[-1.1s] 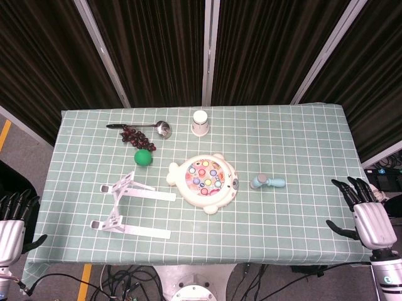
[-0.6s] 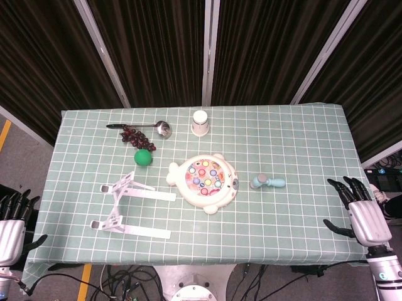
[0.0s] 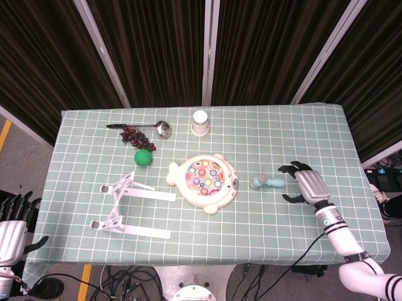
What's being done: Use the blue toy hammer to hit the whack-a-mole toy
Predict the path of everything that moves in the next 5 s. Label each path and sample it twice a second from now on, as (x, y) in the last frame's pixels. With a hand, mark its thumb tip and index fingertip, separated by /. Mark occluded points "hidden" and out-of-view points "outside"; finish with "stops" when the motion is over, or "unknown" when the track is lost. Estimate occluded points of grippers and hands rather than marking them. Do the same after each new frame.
blue toy hammer: (267, 182) (267, 182) (267, 182) (267, 182) (267, 181) (261, 177) (239, 174) (226, 178) (218, 176) (210, 175) (208, 171)
right hand: (283, 195)/(278, 169) (270, 189)/(267, 172) (264, 186)/(263, 174) (263, 185)/(263, 174) (263, 184)/(264, 174) (260, 180)/(258, 170) (239, 177)/(234, 167) (226, 181)/(219, 171) (218, 180)/(212, 170) (211, 178)/(204, 169) (209, 175)/(203, 166)

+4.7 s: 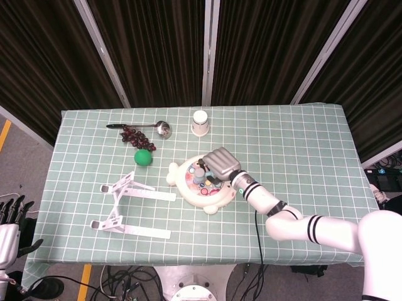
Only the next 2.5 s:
blue toy hammer: (207, 174) (209, 170) (251, 172) (256, 179) stops
right hand: (207, 177)/(201, 167) (210, 174)/(204, 164) (249, 176)/(247, 164) (254, 182)/(252, 171) (256, 188)/(251, 171) (258, 188)/(249, 166)

